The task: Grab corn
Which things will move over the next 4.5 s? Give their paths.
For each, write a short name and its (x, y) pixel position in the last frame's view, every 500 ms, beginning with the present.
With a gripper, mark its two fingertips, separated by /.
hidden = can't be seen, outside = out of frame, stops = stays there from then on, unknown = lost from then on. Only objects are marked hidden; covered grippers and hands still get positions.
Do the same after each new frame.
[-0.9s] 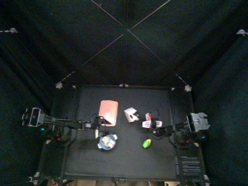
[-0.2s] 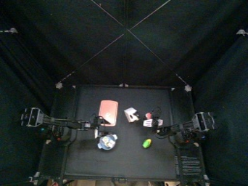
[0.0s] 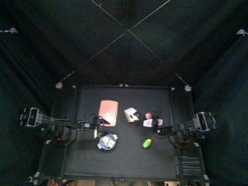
robot's right gripper: (143, 118)/(150, 117) (142, 119)/(149, 118) (142, 119)/(149, 118) (142, 119)/(149, 118) (142, 121)/(148, 119) (140, 133)/(144, 130) (145, 139)/(152, 138) (145, 145)/(153, 145) (143, 143)/(150, 143) (142, 142)/(149, 142)

